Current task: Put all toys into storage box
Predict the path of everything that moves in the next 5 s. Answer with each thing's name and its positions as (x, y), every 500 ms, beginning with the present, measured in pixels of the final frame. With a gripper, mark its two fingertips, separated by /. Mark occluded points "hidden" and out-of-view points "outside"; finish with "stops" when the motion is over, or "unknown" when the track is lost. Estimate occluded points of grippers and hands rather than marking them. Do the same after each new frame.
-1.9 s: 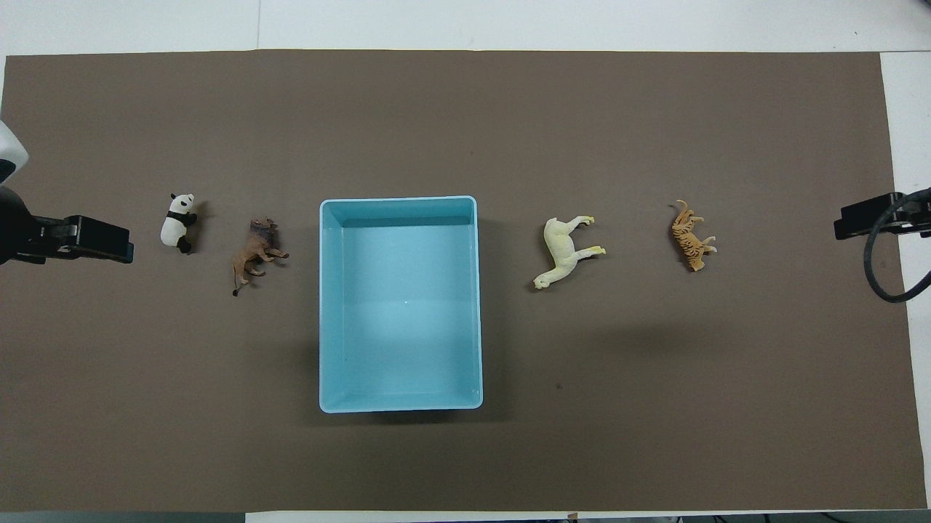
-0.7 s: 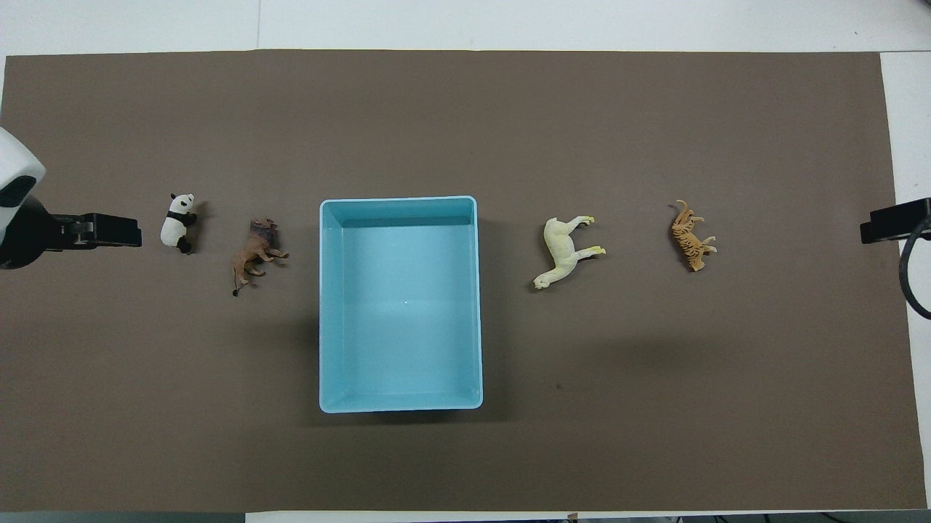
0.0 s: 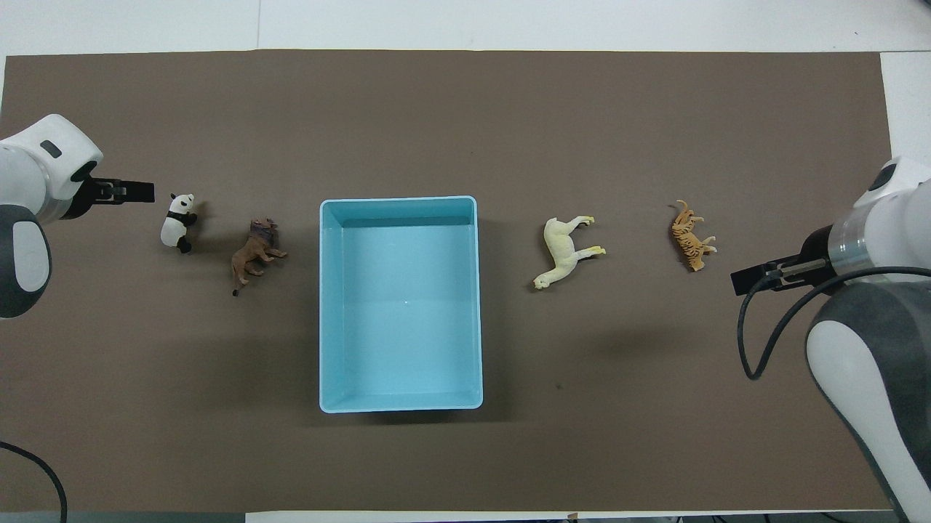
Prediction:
toy panda: (179, 222) (179, 222) (179, 222) (179, 222) (179, 222) (182, 209) (277, 237) (356, 299) (376, 298) (378, 298) hidden
orange toy tiger: (691, 238) (691, 238) (691, 238) (691, 238) (691, 238) (691, 238) (691, 238) (695, 233) (702, 202) hidden hidden
robot's left gripper: (142, 190)/(80, 190) (162, 199)/(104, 195) (185, 218)/(131, 213) (194, 228)/(142, 222) (191, 227)/(167, 225) (171, 208)/(149, 208) (285, 233)/(261, 237) (360, 294)/(338, 299) (373, 292)/(316, 307) (236, 236)/(176, 244) (233, 201)/(179, 209)
robot's right gripper: (805, 271)/(739, 284) (786, 253)/(724, 272) (733, 212)/(680, 232) (717, 206)/(669, 231) (718, 210)/(673, 234) (706, 218)/(666, 238) (684, 227)/(671, 232) (684, 226)/(677, 229) (689, 204)/(681, 207) (563, 208)/(554, 209) (441, 262)/(432, 261)

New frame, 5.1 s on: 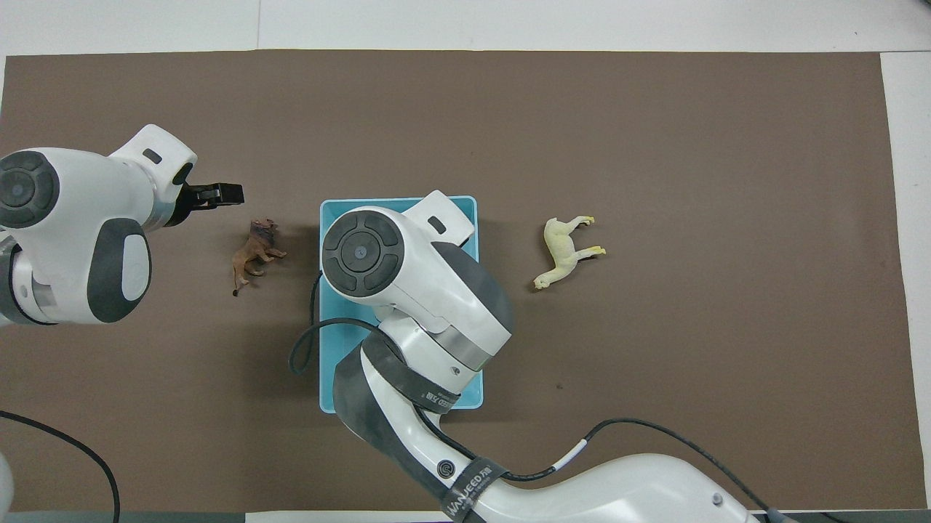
brown toy lion: (258, 253) (258, 253) (258, 253) (257, 252) (255, 244) (266, 237) (325, 261) (405, 317) (432, 341) stops
cream toy horse: (564, 251) (564, 251) hidden hidden hidden (564, 251) (562, 251) (563, 242) (563, 228) (498, 251) hidden
robot's left gripper: (232, 194)/(178, 202) (268, 199)/(218, 204) (273, 209)/(223, 214) (270, 217)/(241, 220) (268, 212)/(248, 215) (258, 190)/(237, 196) (339, 219)/(316, 229) (390, 267)/(367, 277) (388, 257)/(335, 281) (267, 253)/(196, 274) (208, 283)/(130, 295)
robot's right gripper: (429, 269)/(421, 269) (463, 269)/(413, 264) (543, 208)/(482, 207) (593, 194)/(537, 201) (580, 234)/(529, 242) (577, 238)/(528, 246) (565, 243)/(539, 247) (569, 236)/(547, 241) (586, 201)/(559, 206) (526, 222)/(497, 225) (457, 257)/(429, 259)

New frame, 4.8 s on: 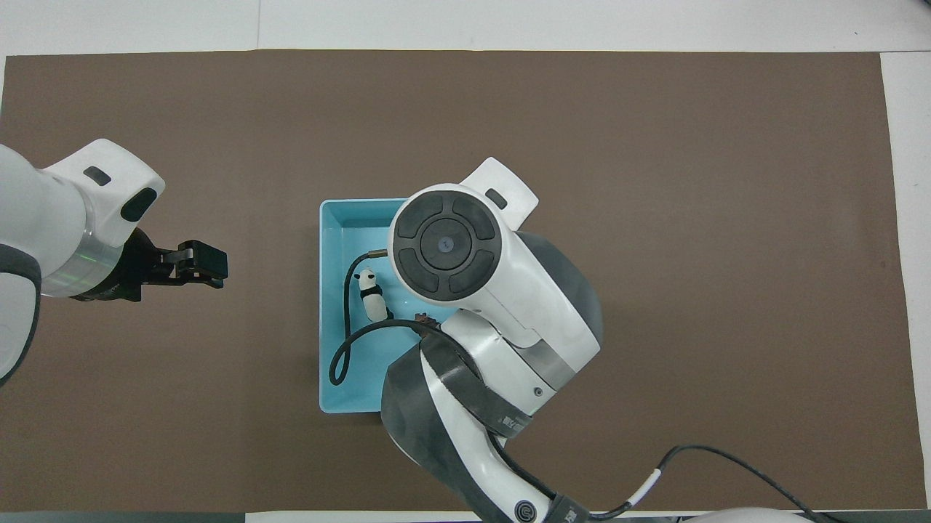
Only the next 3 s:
robot's left gripper: (214, 277)/(138, 290) (169, 289)/(82, 297) (145, 260)/(59, 260) (142, 262)/(56, 262) (135, 254)/(48, 253) (152, 247)/(69, 246) (149, 251)/(67, 251)
robot's right gripper: (472, 246)/(444, 247) (420, 287)/(397, 289) (439, 280)/(386, 283) (557, 193)/(492, 199) (791, 122)/(717, 134) (906, 212)/(822, 218) outside/(853, 229)

